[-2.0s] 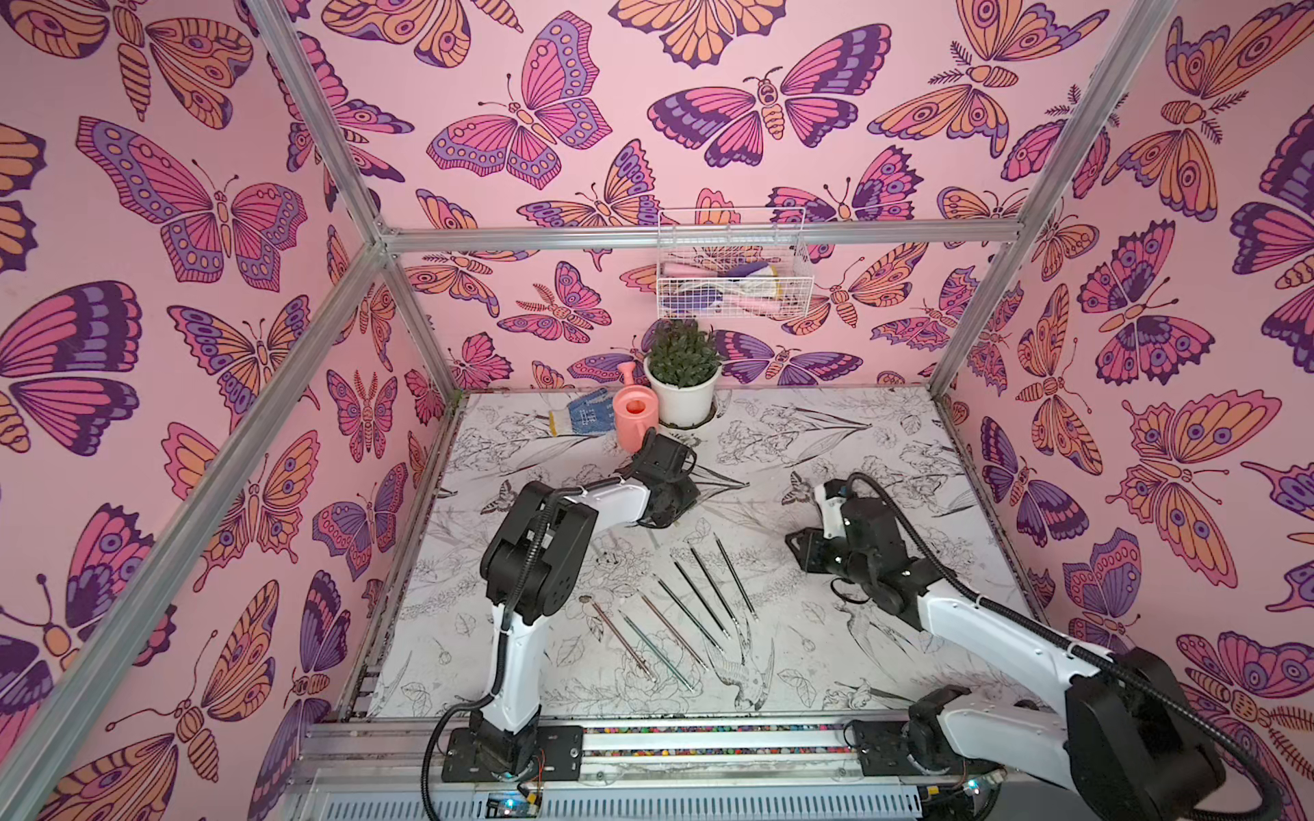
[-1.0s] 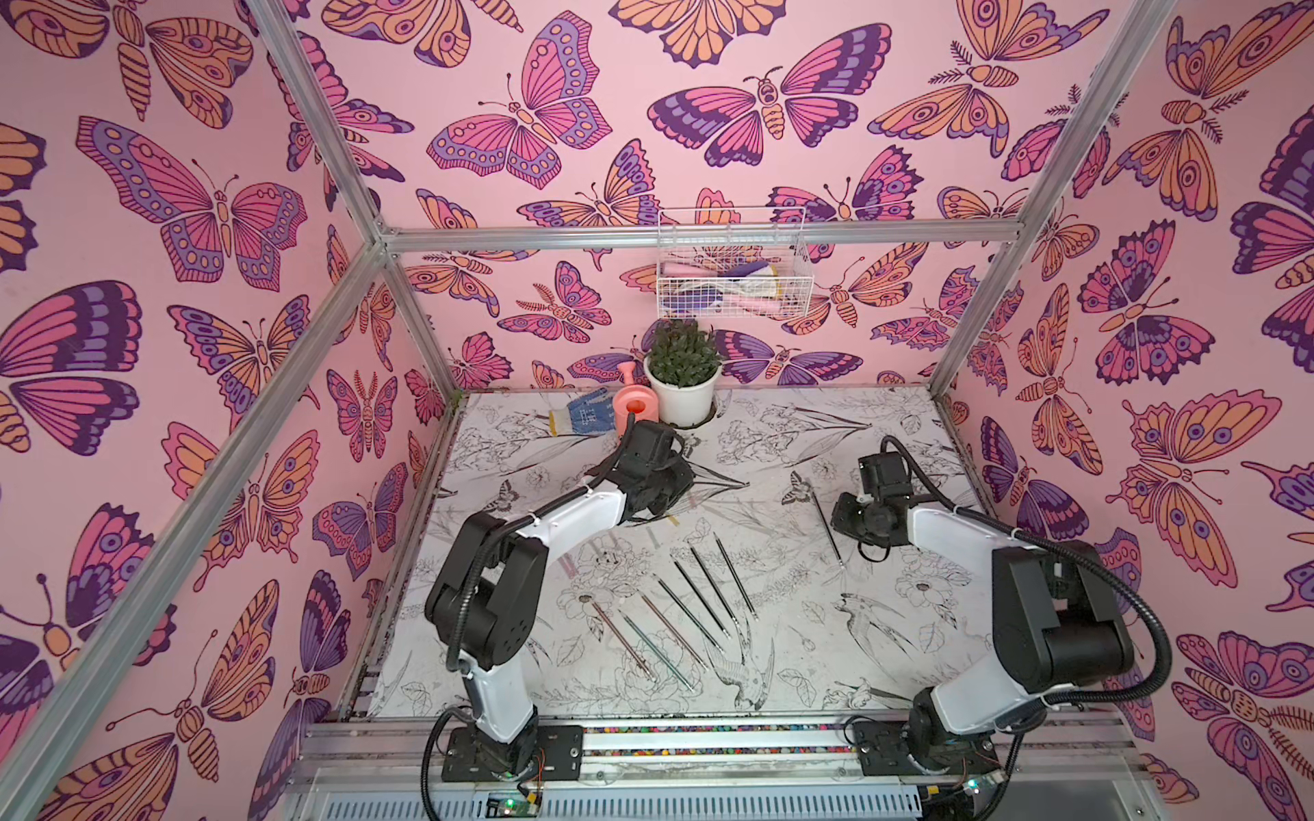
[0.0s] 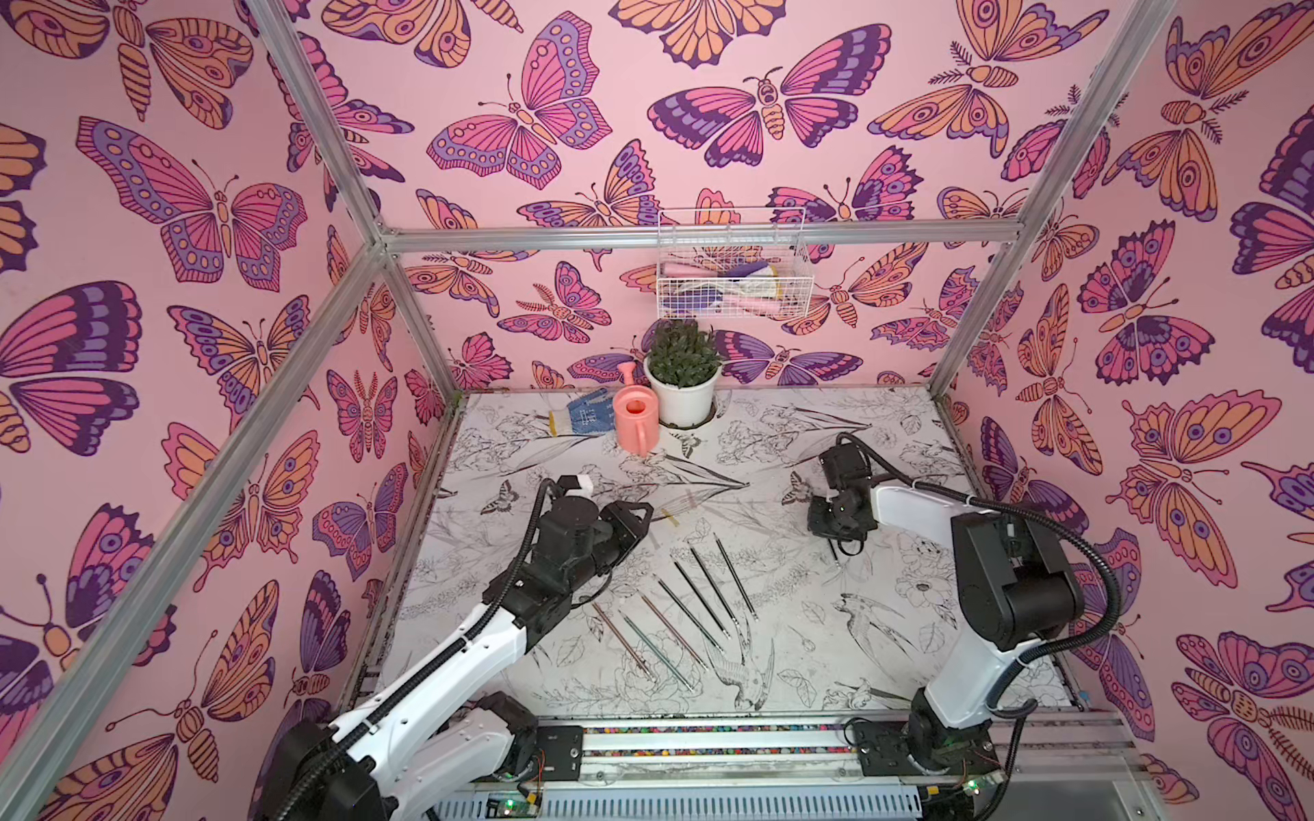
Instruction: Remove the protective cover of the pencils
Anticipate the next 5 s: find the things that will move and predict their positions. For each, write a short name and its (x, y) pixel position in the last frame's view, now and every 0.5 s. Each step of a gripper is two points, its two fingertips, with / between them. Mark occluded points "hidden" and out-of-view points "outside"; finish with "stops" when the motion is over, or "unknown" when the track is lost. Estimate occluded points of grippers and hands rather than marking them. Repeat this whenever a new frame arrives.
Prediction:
dark pencil: (825, 523) (803, 525) (784, 532) (754, 554) (732, 565) (713, 568) (702, 570) (702, 568) (702, 565) (696, 564) (686, 563)
clear pencil cap: (811, 486) (795, 486) (774, 488) (737, 504) (714, 515) (695, 519) (683, 520) (683, 518) (682, 516) (671, 513) (654, 510)
robot's left gripper: (641, 518)/(651, 506) (637, 521)/(648, 507) (638, 522)/(651, 507) (652, 504)/(669, 488) (663, 498)/(681, 485) (674, 495)/(690, 485) (680, 504)/(691, 498) (681, 502)/(688, 499) (679, 502)/(686, 499) (674, 502)/(679, 500) (661, 496)/(665, 494)
robot's right gripper: (816, 524)/(826, 527) (805, 532)/(808, 533) (783, 537)/(786, 537) (757, 573)/(760, 572) (735, 581)/(738, 579) (716, 583)/(718, 581) (704, 571)/(707, 570) (701, 567)/(704, 566) (703, 564)/(706, 563) (700, 565)/(703, 564) (696, 576)/(697, 575)

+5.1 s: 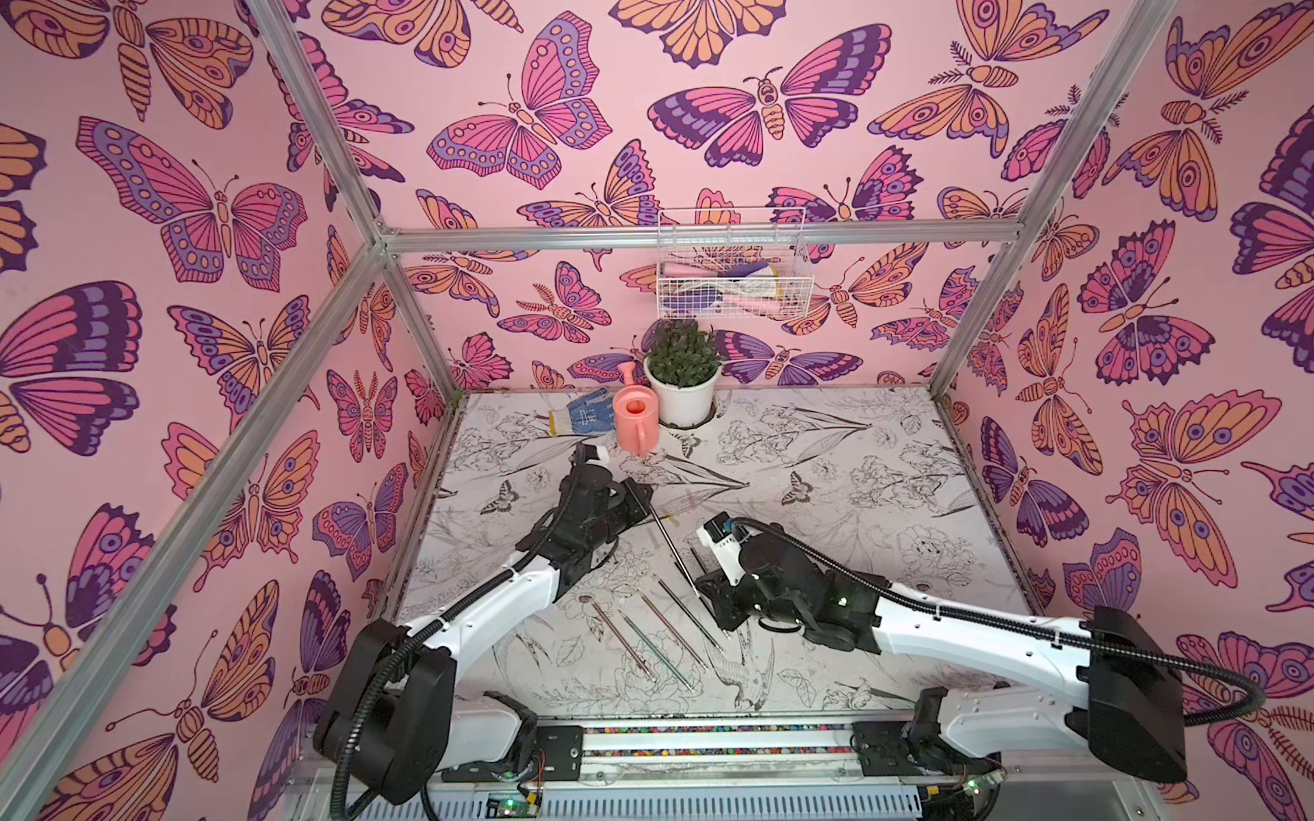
dark pencil: (684, 562) (683, 560) (687, 558) (689, 560) (703, 578) (747, 582) (764, 576) (753, 575) stops
robot's left gripper: (648, 491)/(651, 489) (659, 500)/(663, 498) (667, 505)/(670, 502) (667, 505)/(670, 502) (640, 488)/(643, 485) (672, 473)/(675, 470) (718, 469)/(721, 466) (730, 480)/(733, 478) (718, 483)/(721, 481) stops
robot's right gripper: (697, 583)/(698, 582) (691, 575)/(711, 562) (674, 557)/(682, 553) (684, 556)/(687, 554) (694, 589)/(697, 587) (752, 566)/(755, 565) (763, 573)/(765, 573) (746, 564)/(749, 564) stops

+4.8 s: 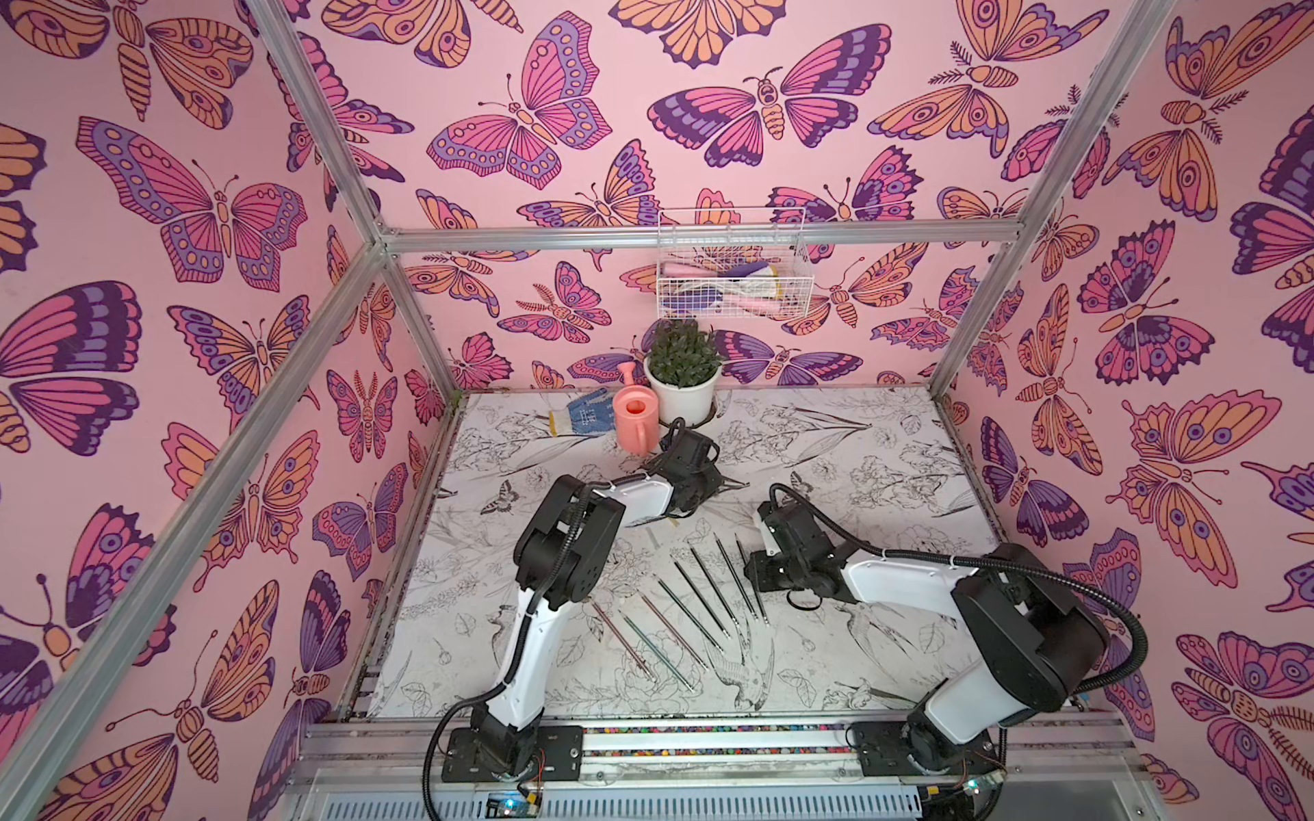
robot's left gripper: (713, 486)/(716, 483) (711, 486)/(716, 482) (702, 493)/(716, 482) (632, 446)/(666, 424) (476, 555)/(533, 534) (472, 539)/(525, 523) (496, 512)/(547, 503) stops
robot's right gripper: (744, 569)/(754, 568) (744, 569)/(754, 568) (754, 551)/(767, 551) (834, 466)/(886, 480) (872, 509)/(928, 519) (868, 497)/(921, 507) (861, 493)/(913, 501) (861, 493)/(913, 501) (862, 494)/(913, 502) (871, 479)/(923, 490) (869, 492)/(920, 503)

